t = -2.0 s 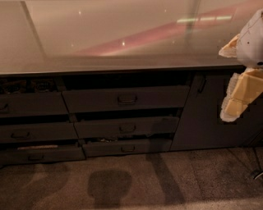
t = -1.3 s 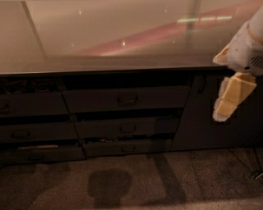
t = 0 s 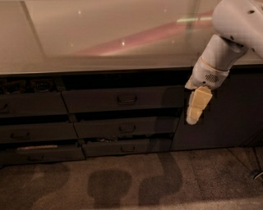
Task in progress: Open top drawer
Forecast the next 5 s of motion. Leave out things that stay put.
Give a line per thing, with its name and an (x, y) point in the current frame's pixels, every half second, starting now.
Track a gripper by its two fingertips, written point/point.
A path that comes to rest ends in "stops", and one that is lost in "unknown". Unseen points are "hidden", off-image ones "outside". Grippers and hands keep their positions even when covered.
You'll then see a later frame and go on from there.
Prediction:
robot gripper with yellow fingers: (186, 86)/(191, 123) (188, 91)/(196, 136) (190, 96)/(201, 149) (190, 99)/(202, 155) (182, 98)/(193, 152) (170, 95)/(181, 148) (160, 94)/(172, 146) (161, 97)/(172, 147) (164, 99)/(174, 144) (166, 100)/(174, 140) (166, 98)/(173, 138)

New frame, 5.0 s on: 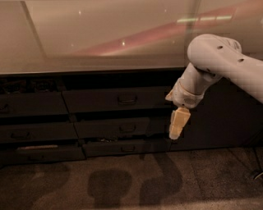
robot gripper with yellow fingers: (166, 98)/(173, 138) (166, 85)/(171, 121) (169, 73)/(172, 107) (170, 75)/(172, 113) (175, 75)/(175, 119) (178, 74)/(175, 121) (178, 73)/(175, 120) (180, 74)/(177, 117) (181, 76)/(178, 116) (179, 78)/(179, 116) (175, 75)/(177, 114)

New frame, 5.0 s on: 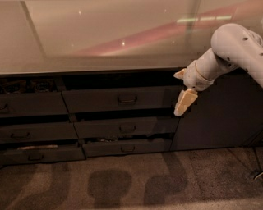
robot gripper with yellow fingers: (175, 75)/(177, 114) (173, 77)/(176, 115) (173, 82)/(175, 117) (171, 89)/(173, 120) (171, 94)/(173, 122) (170, 94)/(173, 123) (169, 93)/(173, 123) (170, 92)/(173, 123) (171, 89)/(175, 122) (167, 89)/(176, 122) (166, 89)/(177, 122)

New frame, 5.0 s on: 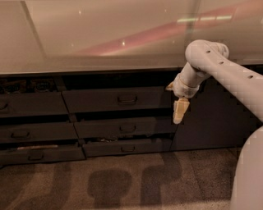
robot gripper with yellow fingers: (166, 89)/(177, 122) (170, 86)/(178, 119) (173, 81)/(180, 114) (174, 83)/(181, 114) (175, 84)/(181, 114) (176, 85)/(178, 111) (176, 85)/(177, 104) (177, 85)/(177, 101) (177, 84)/(177, 99) stops

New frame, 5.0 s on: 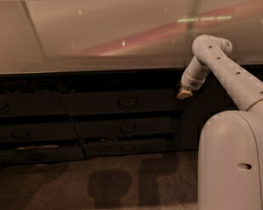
dark top drawer with metal handle: (126, 97) (126, 100) (126, 102) (126, 102) stops
robot gripper with yellow fingers: (177, 86)/(178, 98) (178, 90)/(179, 99) (178, 94)/(180, 100) (178, 95)/(180, 101) (179, 96)/(181, 101) (179, 96)/(182, 101) (181, 97)/(184, 99) (182, 103)/(185, 106) (185, 118)/(188, 121) (184, 122)/(187, 124) (186, 111)/(189, 114)

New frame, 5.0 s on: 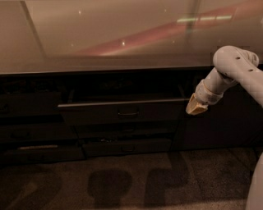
robot gripper with yellow fingers: (186, 111)/(189, 114) (186, 108)/(189, 111) (184, 102)/(186, 104) (183, 92)/(185, 94) (182, 92)/(185, 94) (190, 88)/(192, 91) (187, 92)/(189, 95) (187, 93)/(189, 96) (188, 92)/(190, 96) (186, 92)/(189, 95) (181, 91)/(183, 94)

